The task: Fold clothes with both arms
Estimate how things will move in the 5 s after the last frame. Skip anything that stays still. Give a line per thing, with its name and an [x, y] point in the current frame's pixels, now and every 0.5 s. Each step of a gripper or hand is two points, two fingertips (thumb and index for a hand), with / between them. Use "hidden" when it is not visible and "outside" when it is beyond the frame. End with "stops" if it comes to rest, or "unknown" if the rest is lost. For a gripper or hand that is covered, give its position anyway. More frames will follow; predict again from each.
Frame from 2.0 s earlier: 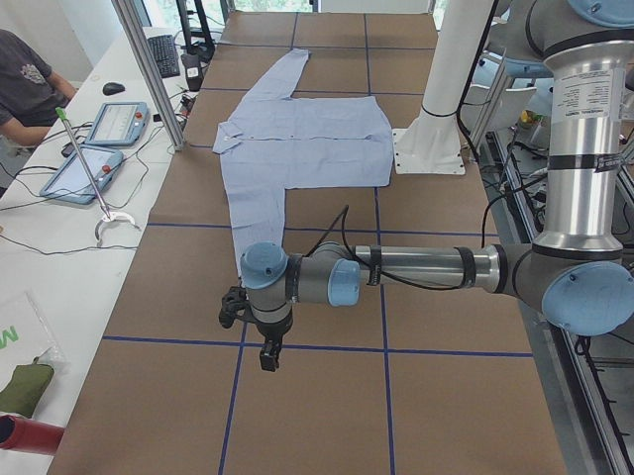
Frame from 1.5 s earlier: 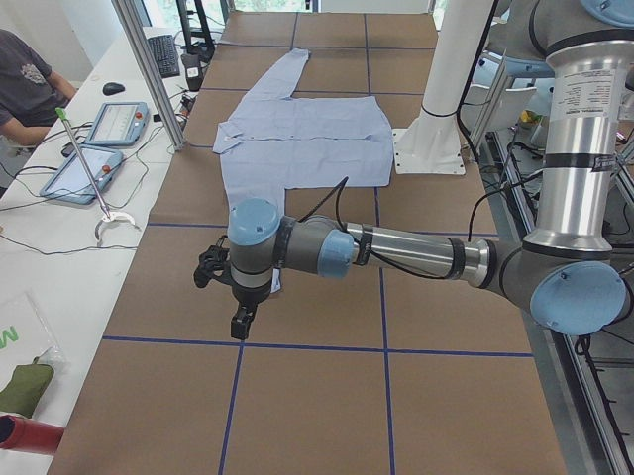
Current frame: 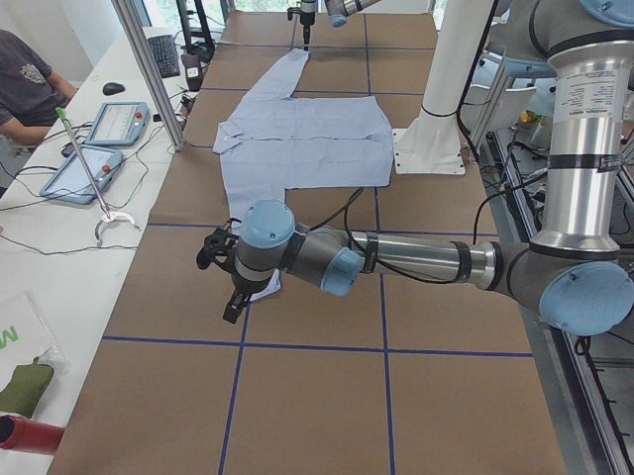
robot's right gripper: [307, 51]/[307, 44] [307, 53]/[307, 46] [308, 53]/[308, 49] [308, 53]/[308, 49] [309, 55]/[309, 51] [308, 56]/[308, 53] [307, 51]/[307, 51] [300, 38]/[300, 37] [283, 50]/[283, 50] [268, 67]/[268, 67] [266, 89]/[266, 89]

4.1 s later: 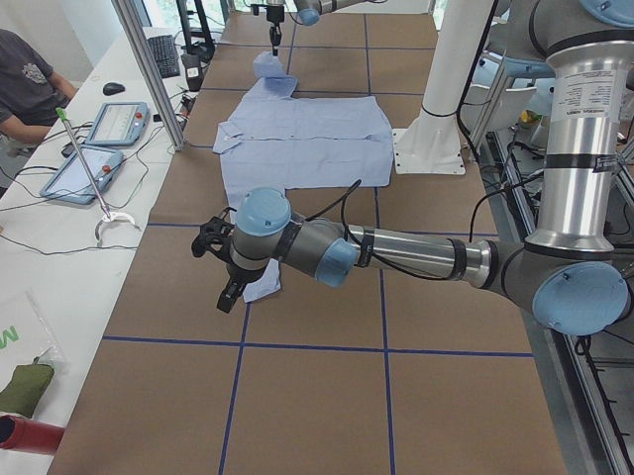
human hand on the left: [52, 130]/[54, 136] [52, 130]/[54, 136] [52, 130]/[54, 136] [52, 129]/[54, 135] [52, 129]/[54, 135] [52, 128]/[54, 134] [45, 129]/[48, 135] [33, 132]/[36, 138] [21, 135]/[24, 141] outside outside
human hand on the right: outside outside outside outside outside outside outside outside [27, 139]/[35, 144] [25, 122]/[33, 127] [22, 90]/[30, 94]
robot's left gripper: [228, 305]/[248, 275] [229, 309]/[249, 277] [231, 312]/[251, 281] [232, 313]/[251, 282] [231, 311]/[250, 280] [233, 309]/[249, 277] [246, 295]/[253, 264] [260, 286]/[259, 257] [267, 292]/[264, 267] [261, 294]/[258, 273] [260, 296]/[258, 278]
robot's right gripper: [278, 54]/[278, 54] [267, 71]/[267, 71] [266, 94]/[265, 93] [262, 120]/[262, 119] [267, 145]/[263, 139] [272, 145]/[265, 131] [274, 115]/[269, 103] [282, 81]/[279, 69] [288, 63]/[284, 52] stops

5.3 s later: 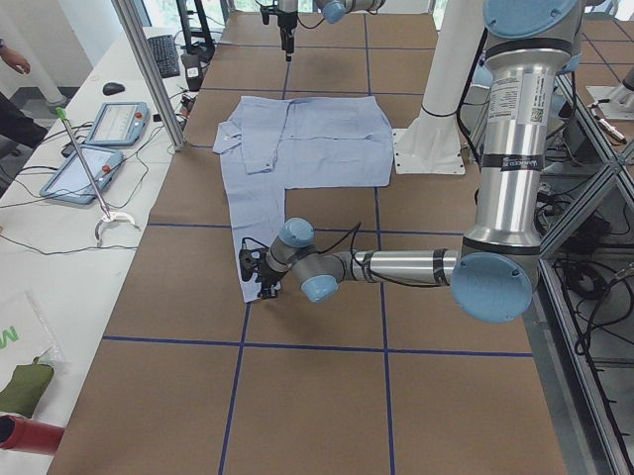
light blue shirt: [292, 157] [292, 157] [293, 156] [293, 155] [295, 151] [298, 147] [299, 144] stops
robot's left gripper: [261, 296]/[258, 281] [261, 296]/[259, 285] [261, 290]/[261, 290] [266, 265]/[266, 265] [262, 197]/[262, 197] [265, 133]/[265, 133] [259, 92]/[259, 92] [262, 76]/[262, 76] [273, 84]/[273, 84] [288, 103]/[288, 103] [300, 101]/[300, 100]
robot's right gripper: [289, 62]/[285, 52] [289, 62]/[285, 51] [289, 61]/[285, 51] [292, 60]/[288, 49] [300, 52]/[297, 42] [307, 40]/[301, 29] [312, 29]/[307, 20] stops

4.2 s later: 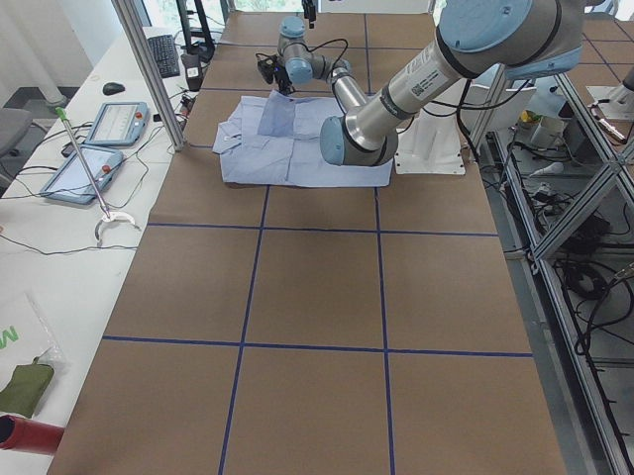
robot's left gripper: [281, 94]/[281, 94] [294, 105]/[294, 105] [303, 95]/[303, 93] [306, 98]/[299, 81] [312, 114]/[307, 95] [326, 134]/[321, 114] [333, 139]/[328, 118] stops
robot's right gripper: [312, 29]/[308, 20] [312, 29]/[307, 20] [312, 30]/[307, 20] [312, 30]/[307, 21] [310, 35]/[307, 28] [314, 57]/[313, 51] [336, 81]/[336, 74] [356, 97]/[355, 88] [360, 100]/[359, 91] [363, 103]/[362, 94] [366, 103]/[365, 96]

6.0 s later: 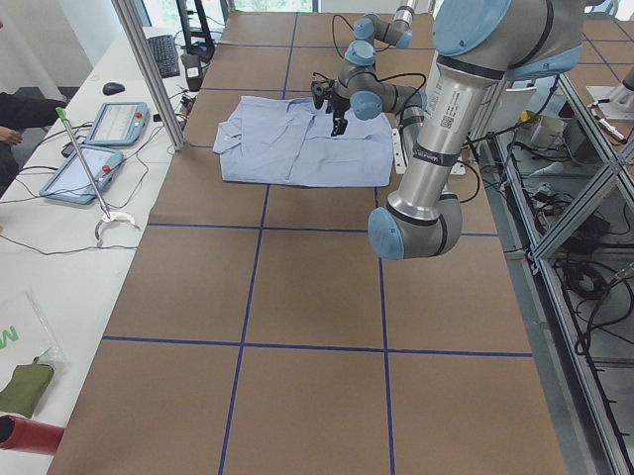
human hand on the left: [14, 132]/[22, 139] [17, 94]/[24, 99] [20, 56]/[25, 59] [25, 33]/[30, 35] [35, 51]/[44, 55] [45, 70]/[57, 76] [52, 73]/[66, 79] [56, 63]/[71, 67] [61, 55]/[76, 57] [80, 71]/[91, 78] [86, 75]/[95, 84]
human hand on the right: outside outside outside outside outside [57, 69]/[68, 74] [60, 68]/[70, 74] [65, 67]/[73, 73] [74, 63]/[80, 69] [138, 25]/[148, 30] [160, 16]/[171, 22]
robot's left gripper: [333, 136]/[328, 115] [333, 135]/[328, 114] [334, 135]/[330, 114] [335, 135]/[330, 114] [335, 135]/[330, 114] [335, 136]/[330, 115] [339, 147]/[334, 126] [368, 165]/[361, 147] [385, 179]/[378, 164] [384, 183]/[377, 170] [381, 185]/[375, 172]
robot's right gripper: [370, 104]/[370, 97] [371, 103]/[371, 97] [373, 102]/[372, 98] [373, 102]/[373, 98] [373, 101]/[373, 99] [372, 100]/[372, 100] [367, 96]/[367, 95] [361, 91]/[361, 91] stops

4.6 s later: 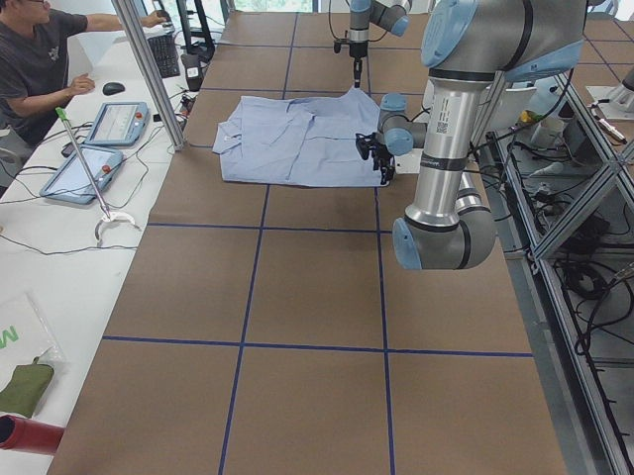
human hand on the left: [86, 75]/[95, 84] [86, 75]/[95, 84] [62, 101]/[70, 106] [46, 111]/[53, 116] [33, 117]/[40, 122] [20, 123]/[26, 128] [19, 121]/[25, 127] [20, 118]/[26, 124] [22, 115]/[29, 121] [32, 109]/[39, 115] [43, 103]/[50, 109]
human hand on the right: [157, 14]/[167, 19] [161, 17]/[172, 23] [90, 73]/[98, 76] outside outside outside outside outside [71, 76]/[82, 76] [68, 86]/[76, 88] [65, 95]/[71, 99]

